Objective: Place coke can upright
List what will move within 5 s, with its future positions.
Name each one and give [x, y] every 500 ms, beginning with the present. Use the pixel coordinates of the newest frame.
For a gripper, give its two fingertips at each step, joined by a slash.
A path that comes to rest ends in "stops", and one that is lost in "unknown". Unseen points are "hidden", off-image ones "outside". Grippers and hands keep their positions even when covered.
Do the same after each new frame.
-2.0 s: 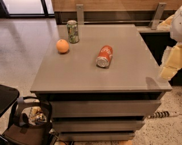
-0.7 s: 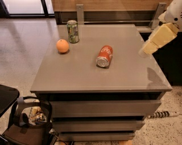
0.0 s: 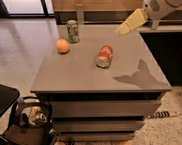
robot gripper: [117, 34]/[150, 11] [115, 32]/[148, 11] [114, 28]/[150, 14] [110, 25]/[150, 23] [103, 25]/[146, 28] [95, 30]/[137, 30] [88, 33]/[129, 33] [86, 38]/[126, 40] [85, 42]/[125, 46] [87, 45]/[123, 50] [90, 48]/[122, 54]

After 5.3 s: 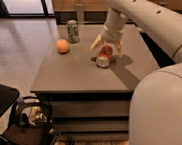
red Coca-Cola can: [105, 56] [105, 56] [105, 56] [106, 55] [115, 52] [124, 45] [133, 30] [133, 22] [127, 18] [122, 24] [117, 30]
robot gripper: [91, 50]/[121, 57] [96, 53]/[116, 57] [97, 54]/[113, 57] [98, 53]/[115, 56] [106, 50]/[122, 54] [117, 43]/[132, 47] [125, 29]/[138, 32] [126, 22]/[137, 23] [119, 21]/[129, 19] [115, 28]/[124, 22] [111, 35]/[120, 25]

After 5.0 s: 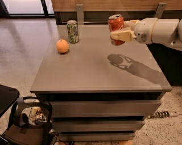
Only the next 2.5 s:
red Coca-Cola can: [117, 30] [115, 36] [113, 42] [113, 46] [113, 48] [113, 48]
robot gripper: [111, 35]/[120, 25] [110, 41]/[118, 31] [108, 47]/[115, 37] [108, 50]/[116, 42] [108, 52]/[116, 44] [108, 53]/[117, 45]

